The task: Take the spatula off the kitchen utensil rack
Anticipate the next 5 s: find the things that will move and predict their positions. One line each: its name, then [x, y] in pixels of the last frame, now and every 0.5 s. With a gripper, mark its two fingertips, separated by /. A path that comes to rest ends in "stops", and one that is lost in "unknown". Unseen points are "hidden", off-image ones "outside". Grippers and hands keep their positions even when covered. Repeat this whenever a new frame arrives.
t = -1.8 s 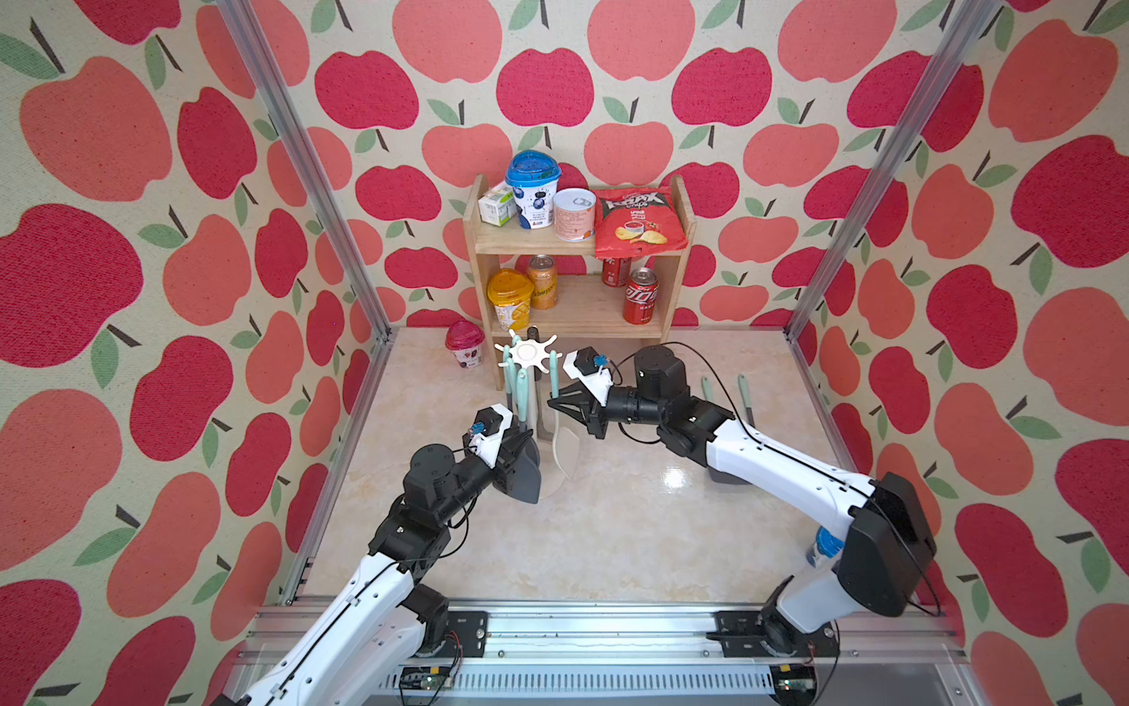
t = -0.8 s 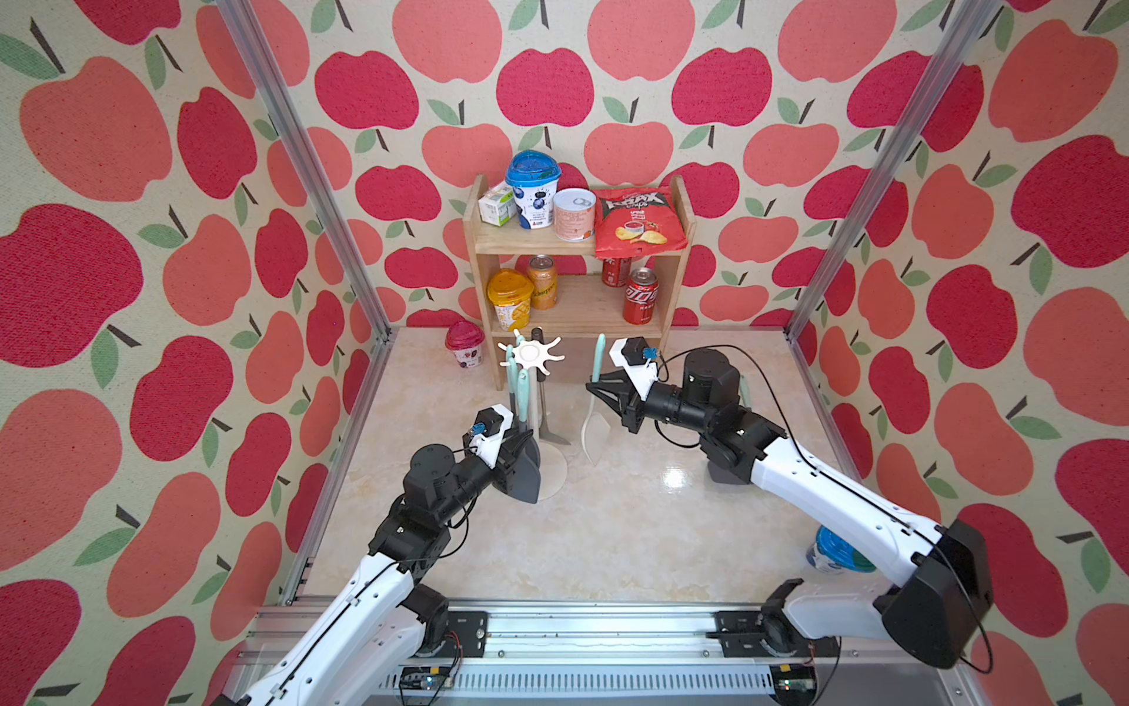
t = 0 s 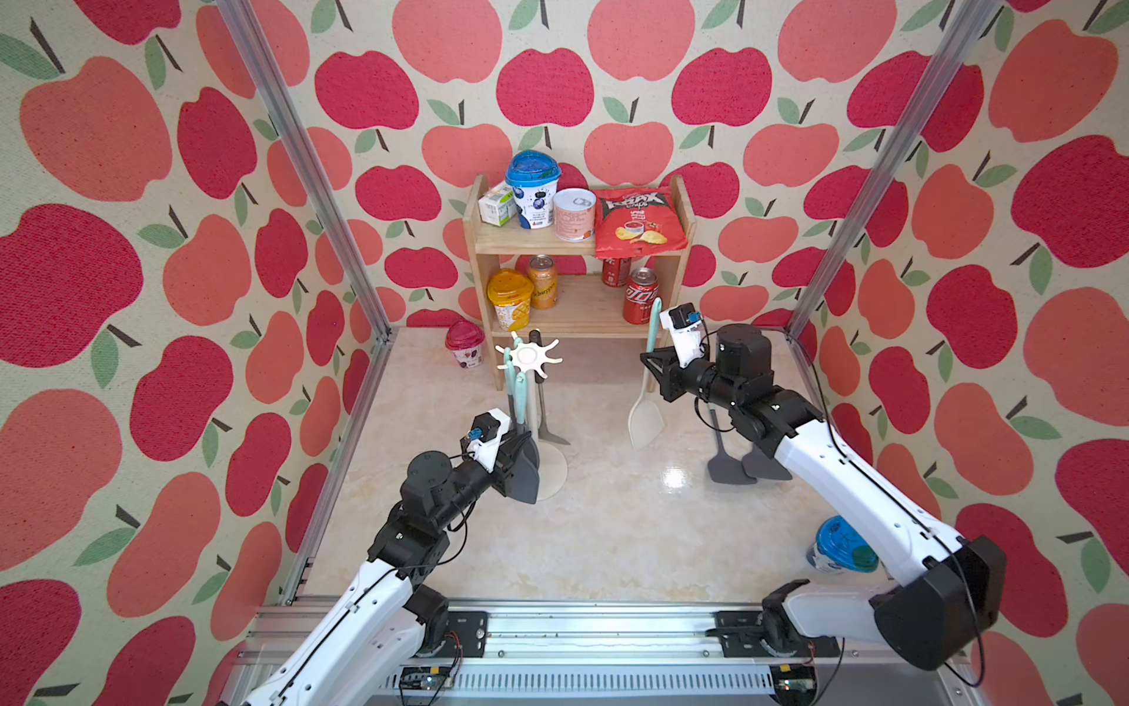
cream spatula with mint handle: [647, 385] [674, 386] [676, 394] [673, 405] [677, 418] stops
robot's right gripper: [641, 355]/[645, 353] [670, 346]/[674, 345] [671, 348]/[676, 347] [666, 359]/[670, 359] [671, 378]/[676, 378] [680, 383]/[685, 383] [679, 389]/[684, 389] stops

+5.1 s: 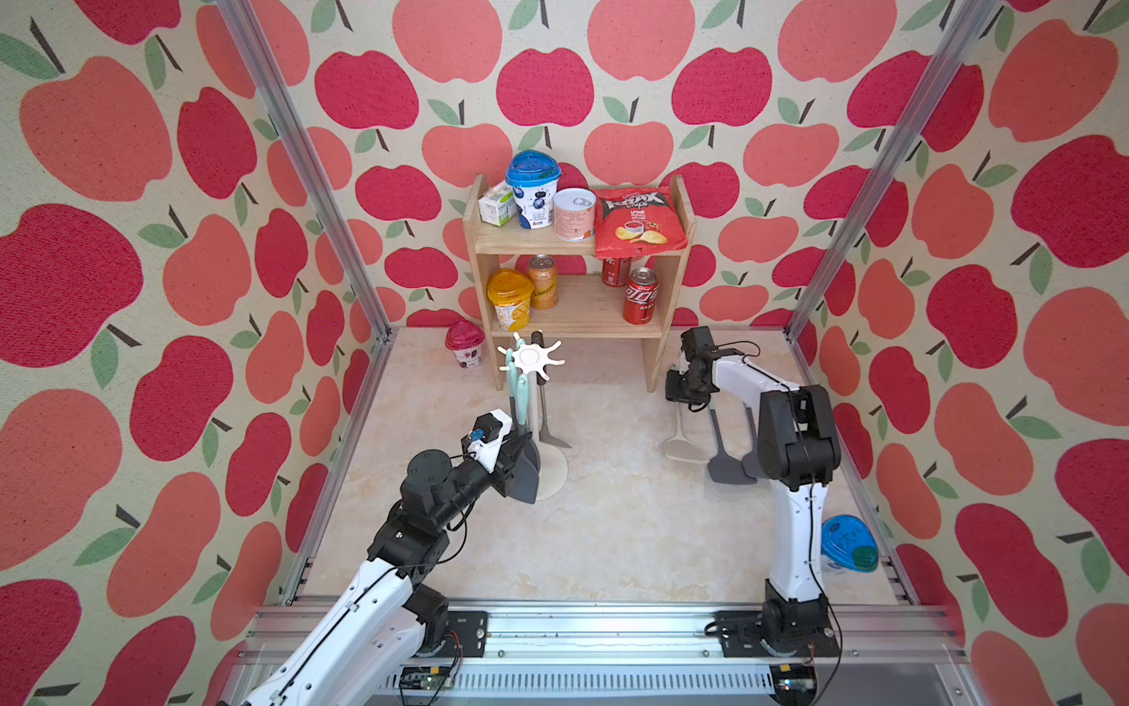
robot's right gripper: [669, 392]/[681, 395] [685, 373]/[701, 376] [681, 371]/[697, 369] [658, 379]/[674, 372] [611, 396]/[623, 386] [588, 400]/[599, 387] [573, 393]/[581, 380] [556, 385]/[562, 373] [546, 389]/[551, 377] [541, 392]/[544, 383] [537, 389]/[538, 386]

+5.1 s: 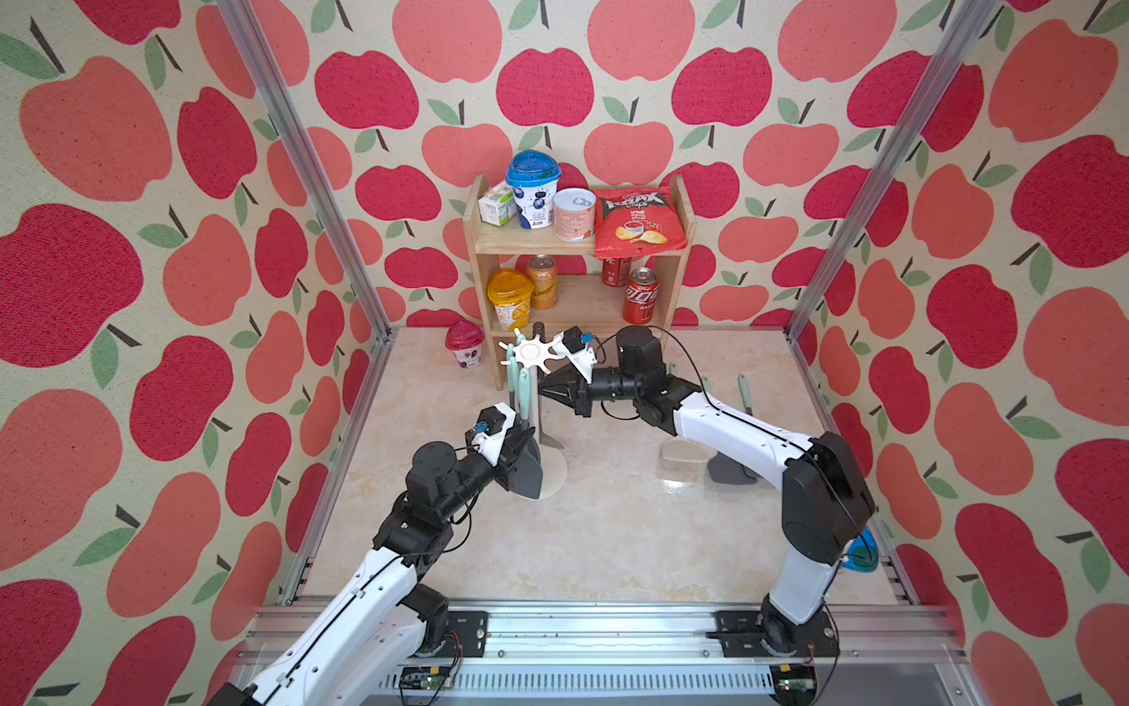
steel spatula with dark handle: [542, 390] [554, 386] [566, 381] [593, 383] [621, 386] [630, 390] [630, 404] [639, 418] [641, 430] [640, 434] [640, 439]
robot's right gripper: [536, 389]/[536, 386] [536, 379]/[538, 376] [561, 370]/[563, 368] [590, 354]/[593, 353] [625, 357]/[629, 357] [629, 368]/[632, 368] [625, 370]/[628, 370] [633, 381]/[636, 381] [637, 393]/[640, 393] stops

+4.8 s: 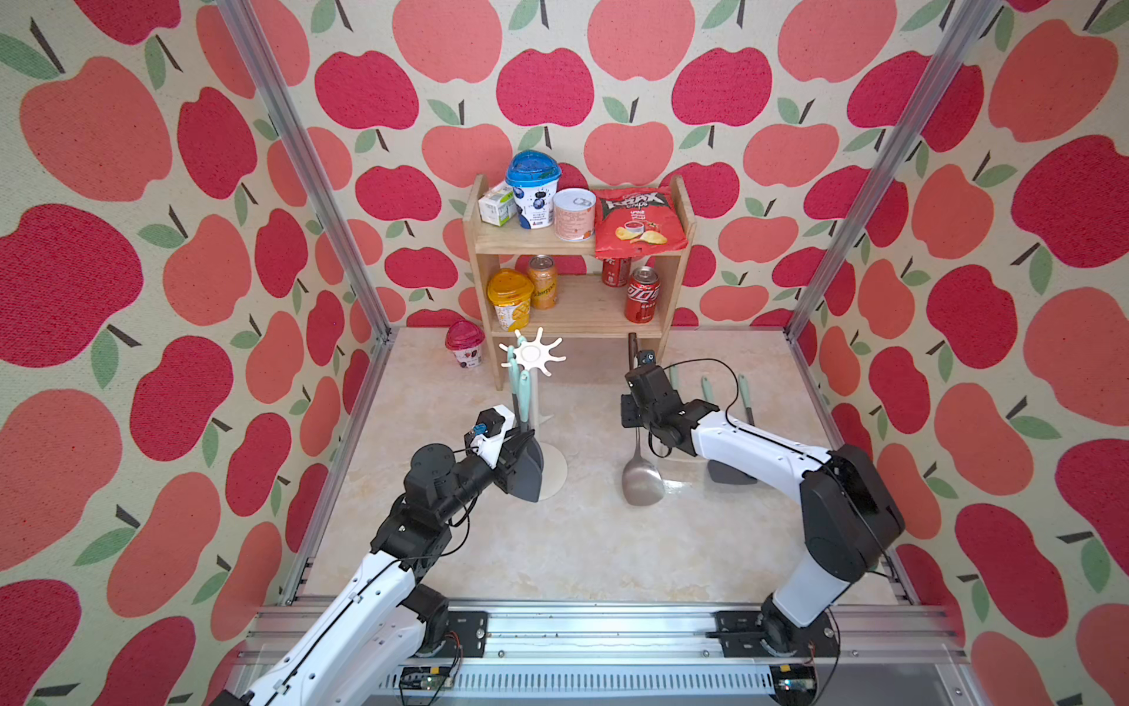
robot's right gripper: [633, 397]/[636, 397] [635, 406]/[638, 406] [634, 407]/[637, 407] [630, 391]/[632, 392] [630, 382]/[632, 382] [623, 383]/[625, 383] [621, 386]/[624, 386] [612, 388]/[620, 388] [606, 393]/[619, 391] [576, 420]/[588, 407] [553, 433]/[564, 412]

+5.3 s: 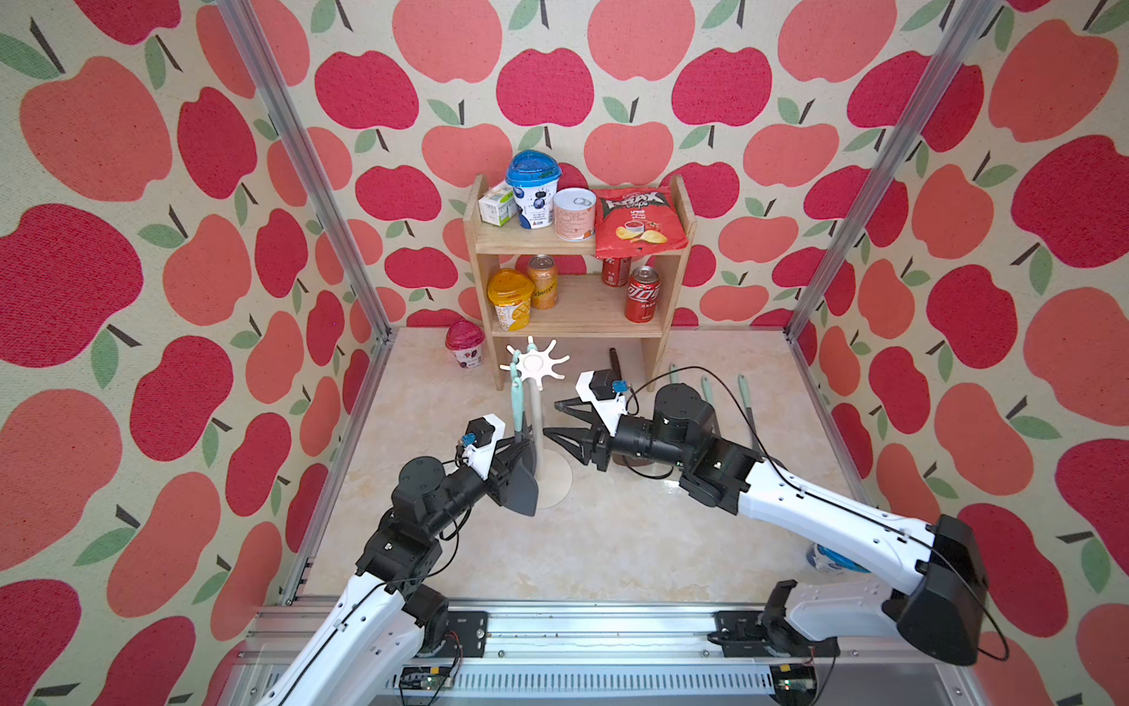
grey spatula with mint handle: [515, 464] [513, 464] [513, 468] [522, 475] [535, 473] [575, 453] [623, 440] [640, 442] [644, 445] [645, 449] [644, 454]
robot's left gripper: [522, 437]/[526, 440] [514, 435]/[518, 439] [514, 442]/[518, 445] [527, 448]/[530, 452] [541, 449]/[544, 453] [533, 438]/[553, 461] [538, 427]/[557, 444] [525, 406]/[549, 421] [541, 403]/[557, 411] [550, 404]/[558, 409] [534, 409]/[542, 414]
robot's right gripper: [546, 428]/[556, 405] [534, 434]/[543, 410] [519, 437]/[527, 414] [514, 444]/[520, 421] [516, 433]/[518, 428] [551, 416]/[554, 410] [625, 389]/[629, 386] [646, 387]/[650, 384] [645, 394]/[648, 390] stops

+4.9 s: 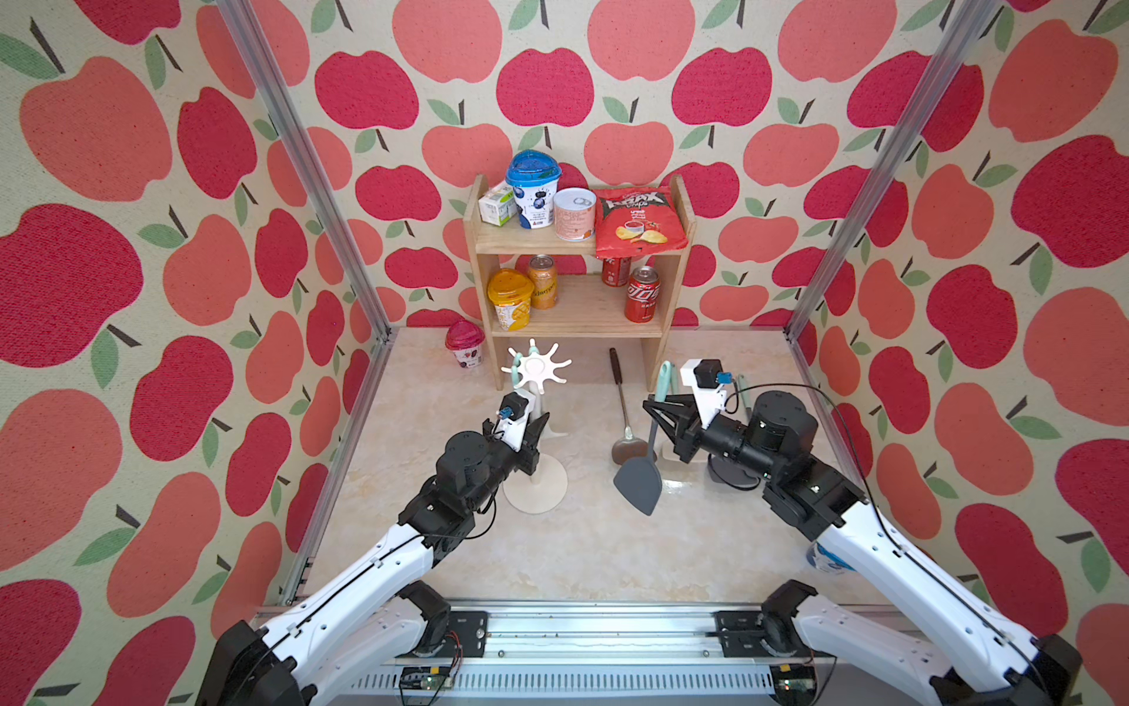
grey spatula with mint handle: [646, 454] [630, 455] [610, 446] [595, 442] [583, 436] stops
white utensil rack: [536, 432] [515, 443] [504, 454] [495, 461] stops
pale utensil with mint handle: [524, 413] [501, 420] [487, 434] [476, 447] stops
robot's left gripper: [538, 408]/[546, 413] [519, 418]/[527, 423] [502, 429]/[511, 434] [495, 439]/[504, 443] stops
robot's right gripper: [645, 402]/[649, 398] [629, 400]/[632, 396] [599, 387]/[601, 384] [580, 390]/[582, 387] [569, 386]/[571, 384] [566, 383]/[568, 382] [569, 381]/[571, 380] [569, 381]/[572, 380] [571, 381]/[574, 381] [569, 383]/[572, 384] [575, 389]/[578, 390]

